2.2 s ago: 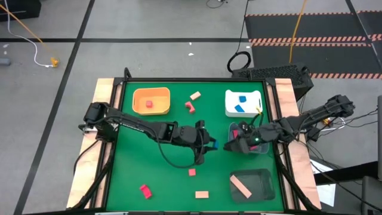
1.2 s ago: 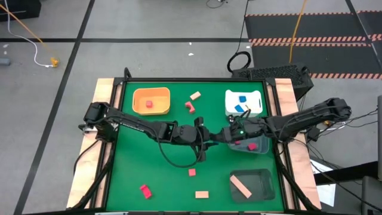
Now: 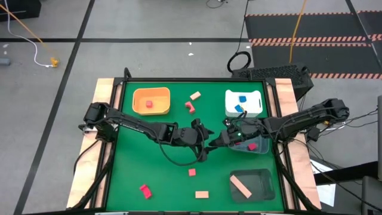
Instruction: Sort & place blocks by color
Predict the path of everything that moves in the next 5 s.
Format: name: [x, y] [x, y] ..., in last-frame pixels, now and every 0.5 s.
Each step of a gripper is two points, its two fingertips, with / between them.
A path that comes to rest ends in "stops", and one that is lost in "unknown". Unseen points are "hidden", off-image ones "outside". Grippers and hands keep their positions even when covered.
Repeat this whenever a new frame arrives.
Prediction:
robot's left gripper: [214, 133]/[217, 147] [212, 134]/[216, 149] [211, 134]/[215, 149] [210, 135]/[215, 149] [210, 129]/[216, 142] [203, 105]/[212, 114] [193, 97]/[204, 100] [188, 108]/[200, 108] [188, 108]/[199, 107] [187, 107]/[198, 106] [193, 110]/[195, 110]
robot's right gripper: [209, 143]/[210, 143] [213, 137]/[214, 138] [225, 115]/[227, 115] [237, 99]/[240, 99] [238, 96]/[244, 96] [235, 97]/[244, 96] [239, 98]/[249, 95] [236, 94]/[245, 91] stops

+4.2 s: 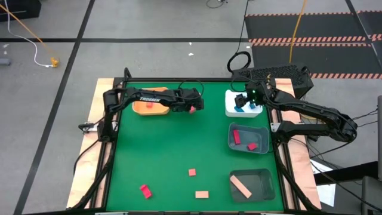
pink arch block: [190, 107] [191, 108] [192, 109] [192, 106] hidden hidden hidden hidden [159, 105] stops
robot's left gripper: [188, 108]/[199, 106] [188, 107]/[197, 107] [195, 112]/[196, 112] [197, 106]/[199, 106] [169, 94]/[171, 94] [155, 104]/[157, 105] [156, 104]/[160, 105] [159, 104]/[166, 106] [173, 102]/[178, 104] [177, 131]/[179, 135] [169, 153]/[171, 158]
robot's right gripper: [236, 94]/[245, 90] [236, 94]/[245, 90] [236, 94]/[245, 90] [235, 93]/[244, 89] [233, 90]/[241, 86] [232, 89]/[241, 86] [231, 85]/[239, 83] [226, 86]/[233, 83] [219, 96]/[223, 90] [212, 118]/[215, 109] [203, 149]/[205, 137]

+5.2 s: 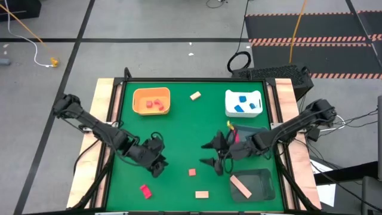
short wooden block: [202, 195] [202, 195] [202, 195] [202, 195] [202, 195] [202, 195] [202, 194] [202, 195] [211, 189] [236, 183] [254, 189]
robot's left gripper: [166, 160]/[168, 164] [166, 162]/[169, 166] [171, 162]/[174, 166] [170, 164]/[172, 168] [170, 164]/[172, 168] [170, 164]/[172, 168] [170, 163]/[172, 167] [170, 163]/[172, 167] [170, 163]/[172, 167] [170, 163]/[172, 167] [172, 173]/[175, 177]
robot's right gripper: [200, 159]/[201, 147] [202, 172]/[202, 160] [211, 189]/[210, 175] [204, 204]/[201, 189] [203, 204]/[200, 190] [205, 201]/[202, 187] [204, 199]/[202, 187] [205, 198]/[204, 193] [208, 197]/[208, 192] [245, 188]/[245, 183] [259, 194]/[259, 187]

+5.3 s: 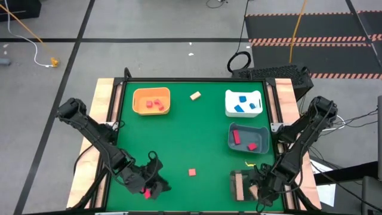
red notched block: [146, 191] [146, 191] [146, 191] [146, 191] hidden hidden hidden hidden hidden hidden [201, 164]
robot's left gripper: [169, 185]/[171, 190] [149, 200]/[151, 207] [148, 196]/[145, 204] [147, 191]/[142, 197] [148, 190]/[143, 196] [154, 192]/[148, 199] [153, 191]/[148, 198] [153, 191]/[150, 196] [162, 189]/[160, 194] [185, 172]/[184, 178] [202, 161]/[202, 167]
robot's right gripper: [259, 198]/[260, 189] [263, 203]/[262, 192] [261, 206]/[261, 195] [252, 206]/[253, 197] [247, 202]/[249, 193] [246, 202]/[248, 193] [247, 202]/[248, 193] [247, 202]/[248, 193] [247, 203]/[248, 193] [227, 189]/[229, 181] [208, 171]/[211, 166]

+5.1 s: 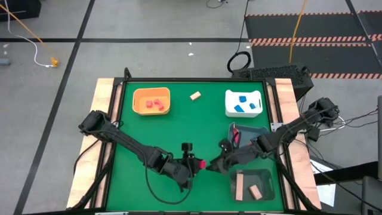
red notched block: [201, 164] [205, 155] hidden [208, 148] [224, 134] [248, 135] [249, 140] [253, 140] stops
robot's left gripper: [203, 161]/[203, 167] [209, 153]/[210, 159] [209, 150]/[210, 155] [212, 143]/[214, 155] [212, 137]/[215, 153] [212, 131]/[216, 145] [211, 126]/[217, 139] [193, 159]/[196, 172] [194, 166]/[197, 180] [190, 165]/[192, 178] [191, 169]/[192, 175]
robot's right gripper: [207, 168]/[210, 163] [203, 157]/[207, 154] [203, 151]/[205, 149] [205, 148]/[207, 147] [222, 133]/[225, 132] [245, 135]/[249, 134] [244, 137]/[249, 133] [243, 141]/[245, 135] [242, 142]/[244, 135] [241, 142]/[242, 135] [238, 139]/[240, 133]

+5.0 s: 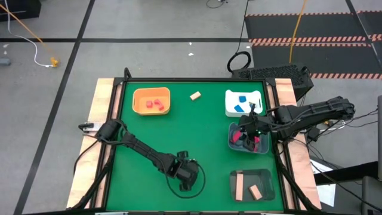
robot's left gripper: [191, 169]/[192, 175] [194, 160]/[195, 166] [178, 114]/[182, 118] [155, 94]/[158, 98] [149, 102]/[153, 105] [147, 100]/[156, 107] [148, 100]/[157, 105] [151, 103]/[159, 107] [153, 103]/[159, 107] [156, 101]/[163, 104] [159, 103]/[165, 106]
robot's right gripper: [238, 139]/[240, 133] [237, 140]/[238, 133] [220, 112]/[223, 105] [210, 97]/[215, 92] [205, 95]/[210, 91] [203, 91]/[207, 87] [202, 85]/[206, 81] [200, 84]/[204, 78] [200, 84]/[204, 78] [200, 84]/[204, 78] [199, 80]/[203, 75]

